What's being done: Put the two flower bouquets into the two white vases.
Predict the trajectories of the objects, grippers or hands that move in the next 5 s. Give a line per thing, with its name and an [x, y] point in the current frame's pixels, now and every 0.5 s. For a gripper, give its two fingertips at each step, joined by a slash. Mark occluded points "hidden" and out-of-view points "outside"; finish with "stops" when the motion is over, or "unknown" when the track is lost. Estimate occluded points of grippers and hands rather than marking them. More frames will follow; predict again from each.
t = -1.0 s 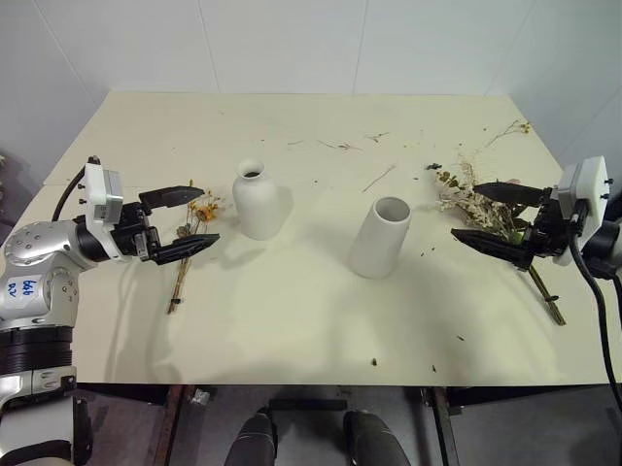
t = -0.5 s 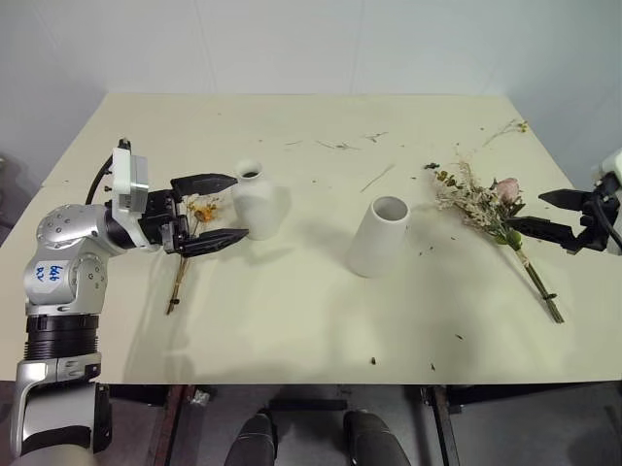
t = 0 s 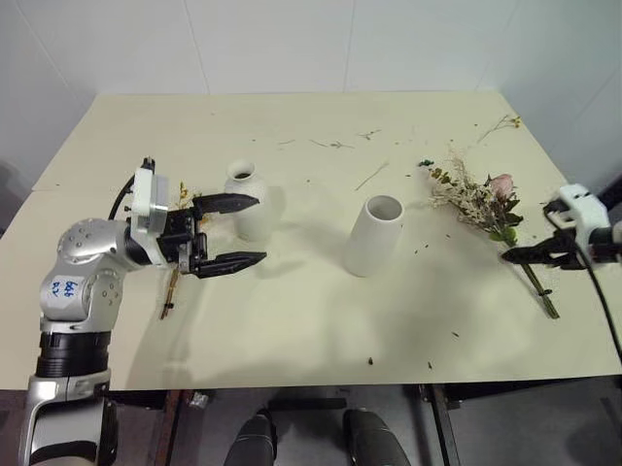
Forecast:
pink rose bouquet: [491, 219] [489, 214] [478, 175] [452, 80] [428, 60] [374, 120] [375, 128] [383, 127] [391, 128] stops
yellow dried flower bouquet: [190, 239] [190, 239] [190, 239] [190, 239] [190, 239] [190, 239] [190, 239] [190, 239] [198, 237] [186, 154] [170, 50]
left gripper: [259, 201]/[267, 254] [243, 200]/[255, 254] [240, 183]/[253, 235] [244, 174]/[257, 223] [243, 172]/[260, 217] [227, 171]/[247, 215] [152, 222]/[180, 247] [206, 275]/[212, 276] [205, 267]/[209, 269] [190, 191]/[194, 193] [178, 99]/[183, 102]
right gripper: [505, 254]/[501, 256] [495, 254]/[492, 256] [494, 212]/[490, 215] [440, 145]/[433, 150] [397, 124]/[389, 131] [408, 143]/[381, 164] [470, 154]/[440, 193] [454, 155]/[431, 217] [472, 183]/[455, 236] [470, 189]/[453, 239] [466, 185]/[449, 234]

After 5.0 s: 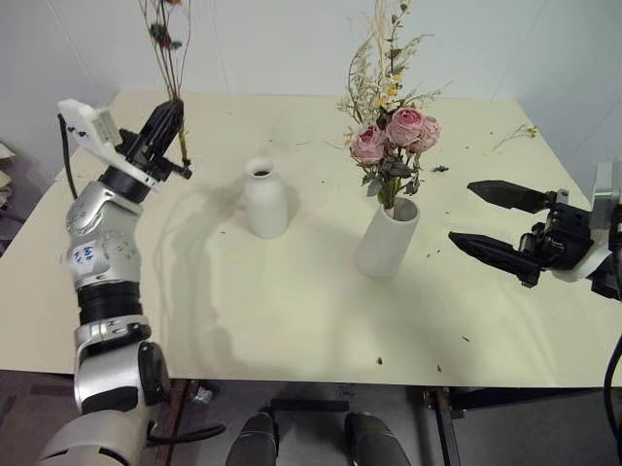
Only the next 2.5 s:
yellow dried flower bouquet: [170, 50] [243, 39] [239, 56] [263, 109] [259, 128] [255, 135]
left gripper: [178, 99]/[183, 102] [251, 75]/[257, 77] [247, 92]/[253, 94] [257, 121]/[267, 126] [214, 147]/[235, 171] [176, 170]/[197, 214]
right gripper: [466, 185]/[449, 234] [461, 189]/[440, 235] [467, 194]/[441, 238] [468, 192]/[441, 236] [473, 195]/[449, 239] [478, 198]/[457, 243]

